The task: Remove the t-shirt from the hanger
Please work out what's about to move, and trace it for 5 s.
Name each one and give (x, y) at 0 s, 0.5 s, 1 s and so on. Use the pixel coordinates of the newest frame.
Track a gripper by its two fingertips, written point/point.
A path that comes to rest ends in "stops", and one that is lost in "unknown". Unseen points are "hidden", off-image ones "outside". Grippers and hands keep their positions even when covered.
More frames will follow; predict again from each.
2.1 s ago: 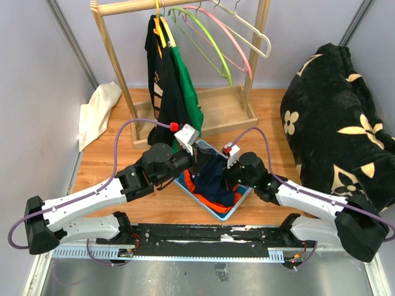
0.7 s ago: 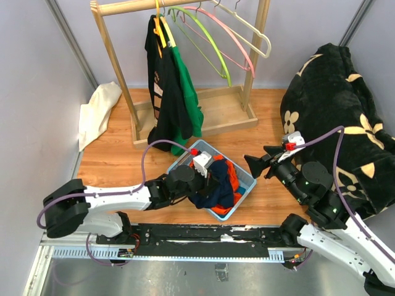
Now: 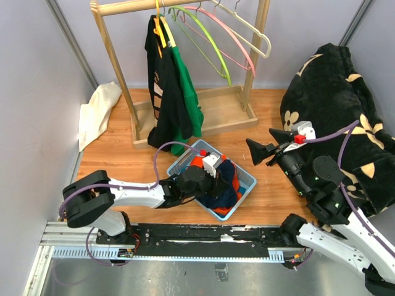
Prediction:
robot's left gripper: (228, 184)/(229, 185) (220, 175)/(232, 184) (217, 167)/(228, 178) (213, 169)/(229, 182) (205, 170)/(223, 183) (192, 158)/(211, 169) (167, 152)/(188, 156) (164, 150)/(185, 153) (160, 146)/(182, 148) (157, 145)/(178, 148) (154, 147)/(175, 150)
robot's right gripper: (247, 138)/(268, 128) (245, 131)/(267, 121) (242, 126)/(265, 115) (243, 126)/(265, 115) (245, 126)/(268, 115) (232, 139)/(251, 126) (213, 162)/(227, 148) (213, 174)/(227, 161) (213, 143)/(230, 129) (186, 90)/(201, 80) (172, 75)/(183, 67)

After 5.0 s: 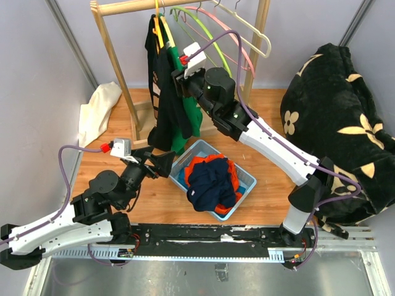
green t-shirt: (184, 94) (184, 94) (184, 95) (185, 95) (186, 95) (186, 95) (187, 93) (189, 88) (204, 91) (217, 103) (222, 115)
pale yellow hanger: (171, 41) (171, 41) (171, 41) (172, 41) (173, 41) (173, 41) (175, 40) (180, 35) (202, 41) (219, 57) (225, 74)
robot's left gripper: (154, 147)/(175, 150) (154, 147)/(174, 151) (153, 147)/(174, 151) (154, 148)/(175, 152) (154, 148)/(174, 152) (152, 147)/(173, 151) (152, 144)/(173, 147) (156, 142)/(177, 146) (169, 122)/(192, 128) (190, 84)/(217, 92) (191, 64)/(216, 69)
robot's right gripper: (172, 74)/(183, 67) (171, 67)/(181, 61) (174, 62)/(184, 58) (180, 59)/(190, 55) (180, 58)/(183, 57) (180, 57)/(183, 56) (180, 57)/(183, 56) (186, 52)/(190, 50) (218, 67)/(222, 65) (249, 91)/(253, 89) (250, 108)/(253, 106)

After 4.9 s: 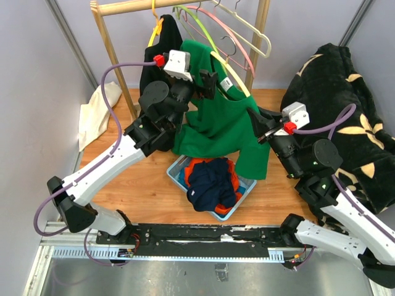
green t-shirt: (222, 115) (223, 118) (221, 117) (219, 118) (217, 120) (217, 121) (217, 120) (217, 116) (217, 111) (214, 108) (200, 110)
pale yellow hanger: (225, 74) (226, 76) (226, 76) (222, 77) (220, 79) (219, 80) (217, 77) (214, 71) (212, 64) (212, 65) (213, 72)
robot's left gripper: (191, 66)/(217, 72) (208, 60)/(209, 61) (228, 77)/(228, 77) (200, 72)/(218, 86) (212, 55)/(230, 69) (221, 60)/(228, 66) (225, 63)/(225, 63) (221, 49)/(222, 49) (217, 41)/(218, 42) (210, 30)/(210, 30) (207, 35)/(207, 35)
robot's right gripper: (249, 106)/(253, 104) (251, 110)/(254, 108) (249, 108)/(253, 107) (246, 108)/(250, 107) (244, 111)/(247, 109) (243, 112)/(246, 110) (240, 114)/(251, 108) (248, 130)/(270, 117) (255, 140)/(265, 135) (258, 148)/(259, 148) (253, 156)/(262, 153)

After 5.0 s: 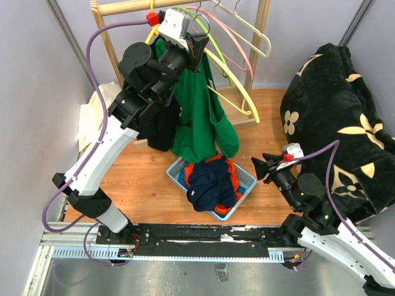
green t-shirt: (199, 110) (194, 113) (194, 120) (197, 120) (197, 120) (198, 120) (199, 120) (200, 118) stops
pale yellow hanger: (213, 73) (215, 82) (218, 92) (223, 97) (224, 98) (226, 98) (228, 99) (231, 100) stops
robot's left gripper: (207, 36)/(208, 36) (209, 48)/(210, 48) (215, 62)/(215, 62) (221, 64)/(222, 65) (223, 65)/(224, 65) (223, 67)/(223, 68) (205, 71)/(217, 79) (209, 82)/(222, 91) (215, 81)/(216, 81) (212, 84)/(213, 84) (211, 84)/(217, 88)
robot's right gripper: (253, 156)/(262, 152) (264, 146)/(281, 137) (252, 125)/(270, 113) (233, 116)/(250, 105) (236, 112)/(246, 106) (242, 110)/(244, 108) (246, 110)/(248, 108) (252, 113)/(254, 111) (255, 115)/(258, 113) stops

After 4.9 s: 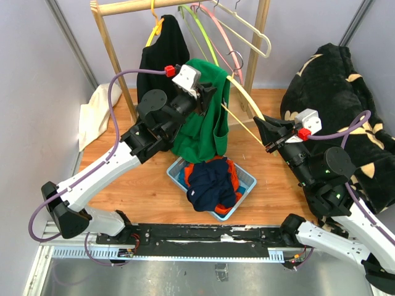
green t-shirt: (202, 116) (203, 117) (203, 112) (201, 118) (198, 128) (196, 137) (196, 139) (196, 137) (198, 129) (202, 119) (204, 120)
pale yellow hanger: (233, 100) (237, 101) (254, 104) (243, 94) (222, 69) (204, 44) (194, 37) (187, 36) (186, 43) stops
robot's left gripper: (211, 84)/(217, 87) (213, 83)/(213, 83) (198, 53)/(198, 53) (200, 73)/(200, 73) (191, 103)/(192, 103) (182, 117)/(182, 117) (181, 120)/(181, 120) (183, 118)/(183, 118) (187, 102)/(187, 102) (201, 75)/(201, 75) (210, 64)/(210, 64)
robot's right gripper: (256, 115)/(259, 114) (257, 117)/(260, 115) (286, 129)/(288, 128) (284, 119)/(286, 117) (239, 91)/(242, 89) (220, 61)/(223, 60) (204, 50)/(207, 49) (200, 47)/(203, 46) (206, 59)/(225, 51) (248, 95)/(274, 79) (221, 140)/(239, 118)

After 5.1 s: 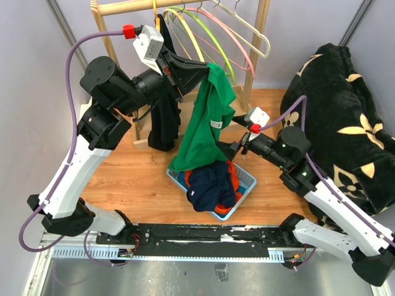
green t-shirt: (204, 121) (197, 120) (207, 117) (222, 113) (232, 115) (217, 148) (208, 169) (205, 161) (204, 138) (199, 149) (205, 167)
robot's left gripper: (212, 67)/(212, 67) (215, 71)/(215, 71) (184, 81)/(184, 81) (173, 112)/(189, 120) (153, 120)/(172, 126) (152, 122)/(171, 127) (149, 122)/(168, 128) (150, 121)/(169, 127) (150, 122)/(169, 128) (146, 123)/(165, 128) (146, 123)/(165, 128)
robot's right gripper: (214, 140)/(230, 118) (192, 125)/(203, 108) (219, 105)/(220, 104) (250, 78)/(251, 77) (244, 87)/(245, 86) (225, 127)/(226, 126) (214, 163)/(215, 162) (214, 154)/(215, 153) (217, 112)/(219, 111) (206, 124)/(207, 122) (219, 147)/(220, 146)

